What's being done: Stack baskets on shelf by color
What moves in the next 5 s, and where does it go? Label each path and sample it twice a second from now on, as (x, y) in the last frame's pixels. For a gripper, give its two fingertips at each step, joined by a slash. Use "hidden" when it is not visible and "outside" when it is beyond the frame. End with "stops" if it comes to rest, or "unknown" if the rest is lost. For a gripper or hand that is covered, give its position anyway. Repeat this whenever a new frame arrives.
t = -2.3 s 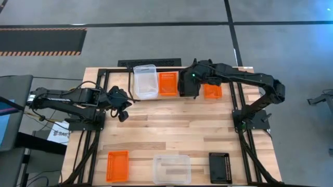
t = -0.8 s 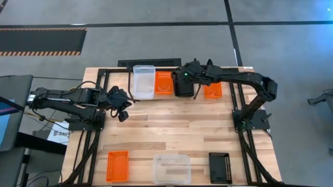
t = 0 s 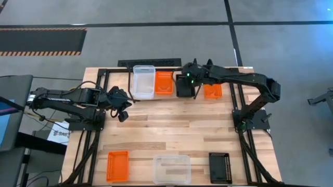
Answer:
robot's right gripper: (180, 85)/(182, 84) (187, 102)/(187, 102) (185, 102)/(185, 102) (183, 97)/(183, 97) (176, 118)/(176, 118) (177, 141)/(178, 140) (179, 162)/(182, 157) (181, 165)/(183, 159) (177, 163)/(177, 157) (180, 155)/(179, 149) (175, 151)/(174, 146)

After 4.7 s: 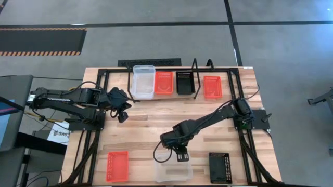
clear plastic container: (174, 167) (172, 165) (170, 160) (163, 141) (156, 108) (148, 71) (142, 61) (140, 69) (139, 76) (140, 73) (140, 70)
robot's left gripper: (131, 106)/(131, 106) (131, 106)/(131, 106) (131, 106)/(131, 106) (131, 106)/(131, 106) (130, 106)/(130, 106) (130, 106)/(130, 106) (130, 103)/(130, 103) (129, 106)/(129, 106) (127, 107)/(127, 107) (121, 102)/(121, 102) (112, 97)/(112, 97)
robot's right gripper: (179, 154)/(178, 148) (174, 149)/(173, 144) (179, 148)/(178, 144) (169, 140)/(169, 140) (173, 106)/(173, 106) (163, 74)/(163, 74) (156, 66)/(156, 66) (147, 78)/(147, 78) (149, 90)/(149, 90) (154, 90)/(154, 90) (149, 79)/(149, 79)

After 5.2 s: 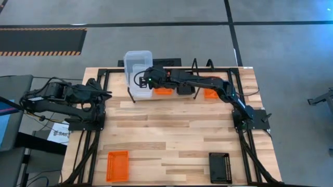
clear plastic container: (139, 69) (142, 75) (143, 77) (142, 78) (140, 80) (143, 83) stops
robot's right gripper: (149, 81)/(149, 81) (153, 87)/(153, 87) (155, 89)/(156, 89) (154, 89)/(156, 88) (152, 85)/(154, 84) (153, 85)/(155, 85) (145, 92)/(145, 92) (151, 98)/(152, 96) (152, 98)/(153, 96) (151, 102)/(152, 96) (149, 100)/(150, 96)

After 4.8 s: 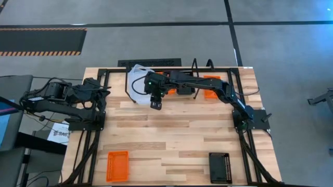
clear plastic container: (143, 83) (144, 82) (146, 81) (148, 79) (150, 78) (151, 78) (151, 79) (151, 83) stops
robot's left gripper: (111, 93)/(111, 93) (110, 93)/(110, 93) (109, 93)/(109, 93) (108, 93)/(108, 93) (108, 93)/(108, 93) (109, 93)/(109, 93) (126, 84)/(126, 84) (122, 57)/(123, 58) (132, 62)/(133, 62) (137, 60)/(138, 62) (140, 60)/(142, 64)
robot's right gripper: (150, 102)/(151, 96) (148, 97)/(148, 97) (149, 94)/(149, 94) (153, 91)/(153, 91) (159, 91)/(159, 91) (159, 92)/(159, 92) (158, 93)/(158, 93) (158, 96)/(158, 96) (158, 97)/(158, 97) (158, 94)/(158, 94) (158, 94)/(158, 94)

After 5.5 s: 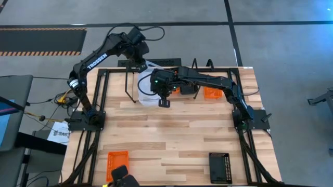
robot's left gripper: (142, 59)/(144, 64) (141, 61)/(143, 65) (140, 65)/(140, 66) (140, 66)/(140, 66) (143, 68)/(143, 68) (143, 66)/(143, 66) (142, 67)/(143, 69) (135, 62)/(135, 64) (109, 70)/(109, 70) (90, 78)/(90, 78) (100, 89)/(100, 89)
robot's right gripper: (158, 94)/(158, 94) (157, 93)/(157, 93) (157, 93)/(157, 93) (155, 88)/(157, 81) (172, 74)/(175, 68) (177, 75)/(180, 71) (175, 78)/(177, 73) (175, 78)/(177, 74) (160, 101)/(160, 100) (158, 113)/(158, 113) (153, 103)/(153, 103)

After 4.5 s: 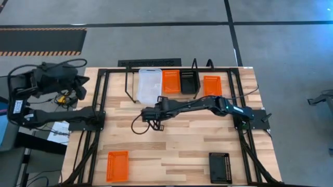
robot's left gripper: (90, 78)/(90, 78) (100, 89)/(100, 89) (101, 89)/(101, 89) (102, 100)/(102, 100) (114, 108)/(114, 108) (120, 127)/(120, 127) (118, 147)/(118, 147) (124, 149)/(124, 149) (123, 147)/(122, 149) (119, 148)/(118, 152) (119, 150)/(117, 154)
robot's right gripper: (158, 113)/(158, 113) (153, 103)/(153, 103) (150, 99)/(150, 99) (166, 92)/(166, 91) (176, 88)/(176, 88) (179, 87)/(179, 87) (178, 88)/(179, 88) (178, 92)/(178, 91) stops

